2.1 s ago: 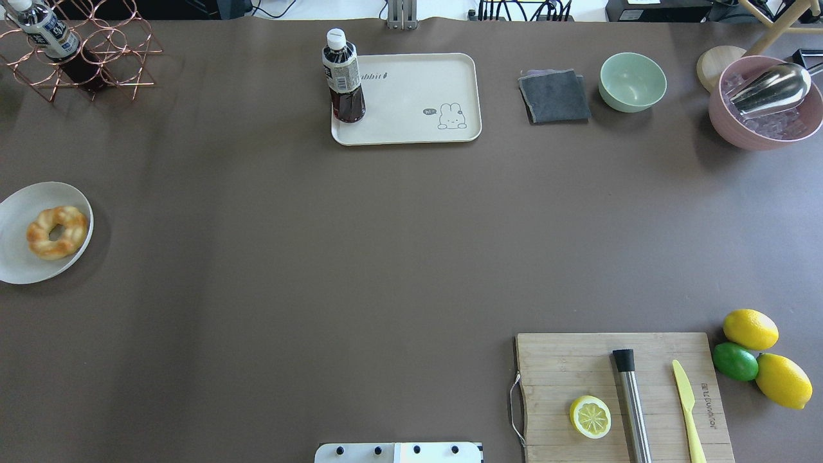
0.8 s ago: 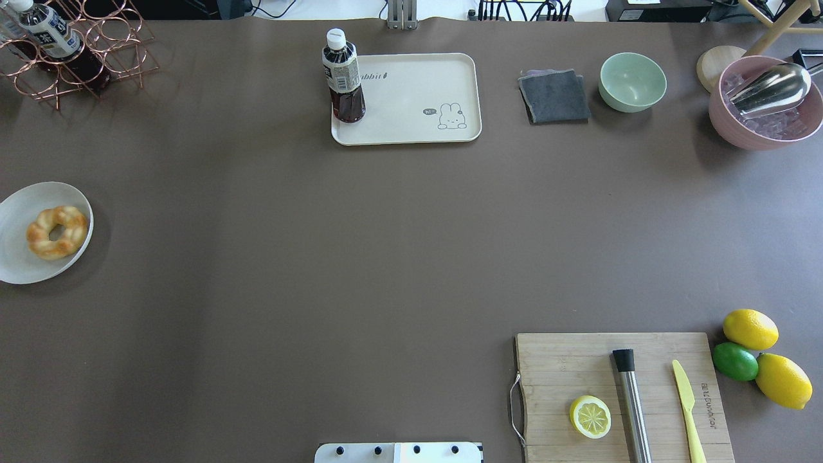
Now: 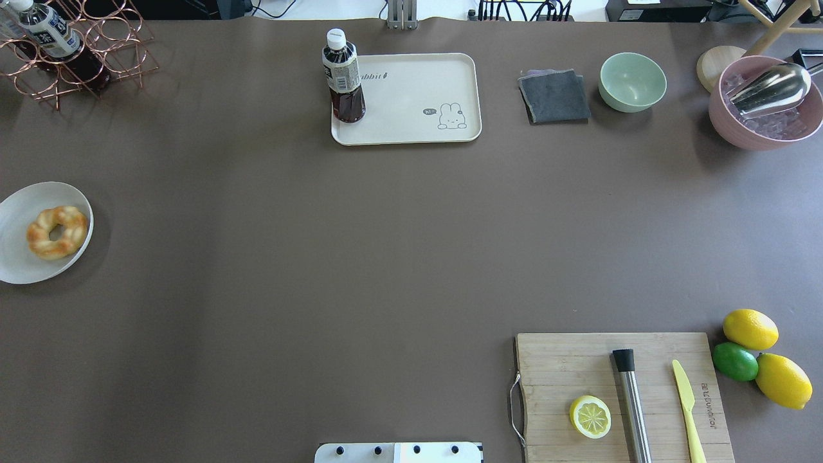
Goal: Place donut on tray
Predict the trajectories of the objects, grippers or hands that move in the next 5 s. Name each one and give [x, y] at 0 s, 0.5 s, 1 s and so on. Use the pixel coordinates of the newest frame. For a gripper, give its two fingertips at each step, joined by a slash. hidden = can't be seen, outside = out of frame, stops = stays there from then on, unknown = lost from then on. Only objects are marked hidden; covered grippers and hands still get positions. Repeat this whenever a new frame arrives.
robot's left gripper: outside outside outside outside outside outside outside outside outside/[0, 236] outside/[5, 237] [10, 229]/[12, 229]

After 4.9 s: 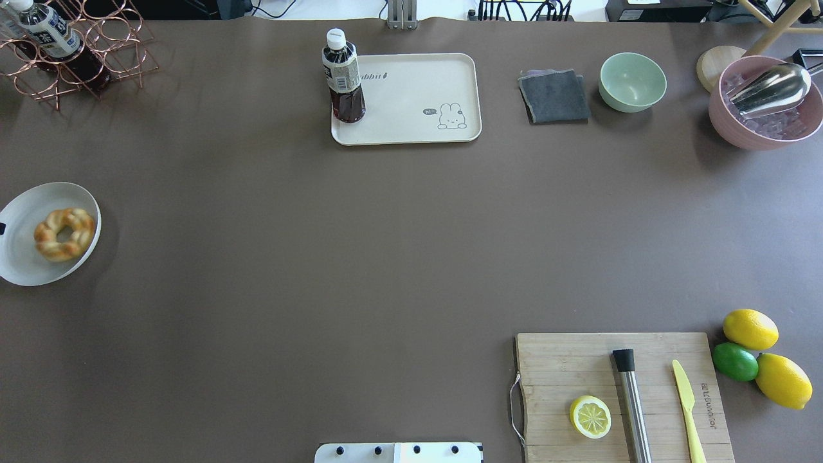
white round plate: [46, 234] [91, 209] [156, 190] [261, 199] [372, 212] [460, 238] [469, 239] [482, 240] [482, 240] [478, 240] [479, 218]
golden twisted donut: [64, 234] [113, 211] [179, 190] [282, 194] [389, 200] [473, 221] [482, 223] [495, 223] [496, 223] [494, 223] [492, 201]
robot's left gripper: [5, 231]/[7, 231] [37, 209]/[38, 209] [120, 191]/[122, 191] [274, 207]/[276, 207] [360, 234]/[362, 234] [395, 252]/[397, 251] [409, 254]/[411, 254] [413, 254]/[415, 253] [413, 254]/[415, 253] [402, 251]/[416, 246] [324, 230]/[376, 213]
robot's right gripper: outside outside [801, 163]/outside [701, 168]/[750, 184] [605, 196]/[655, 220] [542, 216]/[593, 242] [530, 230]/[581, 255] [528, 241]/[571, 262] [543, 254]/[546, 256] [541, 259]/[543, 260] [539, 246]/[541, 248]

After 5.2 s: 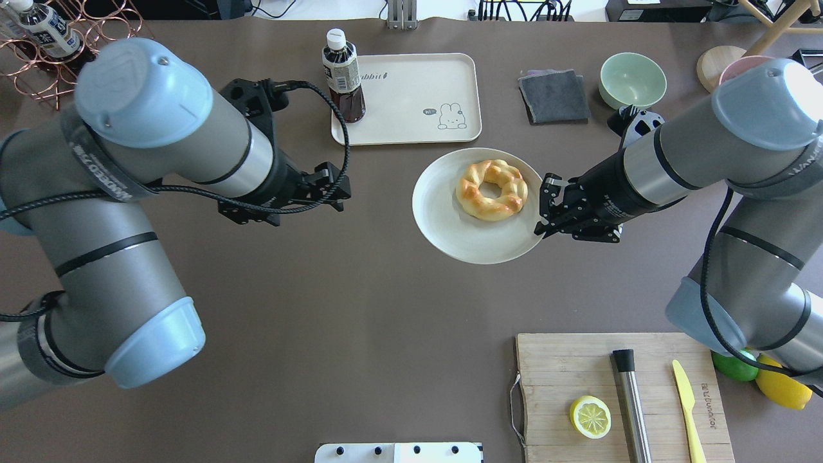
white round plate: [480, 206] [476, 157] [465, 131] [453, 105] [446, 98] [439, 98] [433, 93] stops
golden twisted donut: [491, 189] [491, 145] [480, 121] [468, 98] [461, 93] [453, 94] [448, 90] stops
robot's left gripper: [282, 218]/[340, 205] [164, 185]/[222, 182] outside/[53, 165] outside outside outside outside outside outside outside outside
robot's right gripper: [537, 230]/[539, 232] [527, 184]/[528, 185] [502, 145]/[503, 147] [480, 128]/[481, 130] [474, 125]/[475, 126] [468, 128]/[469, 129] [455, 122]/[456, 124] [443, 119]/[450, 131] [436, 104]/[464, 137] [503, 111]/[545, 140] [660, 122]/[711, 140]

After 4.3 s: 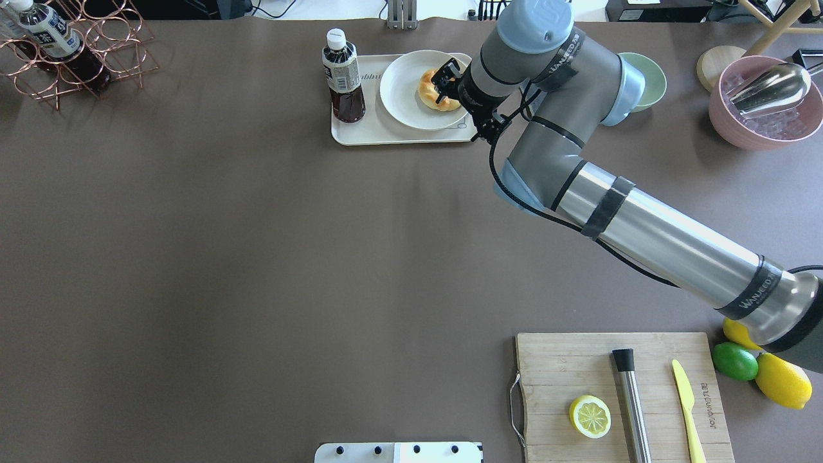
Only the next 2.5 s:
robot's right gripper: [455, 103]/[490, 136] [580, 117]/[628, 141] [743, 123]/[795, 137] outside outside outside

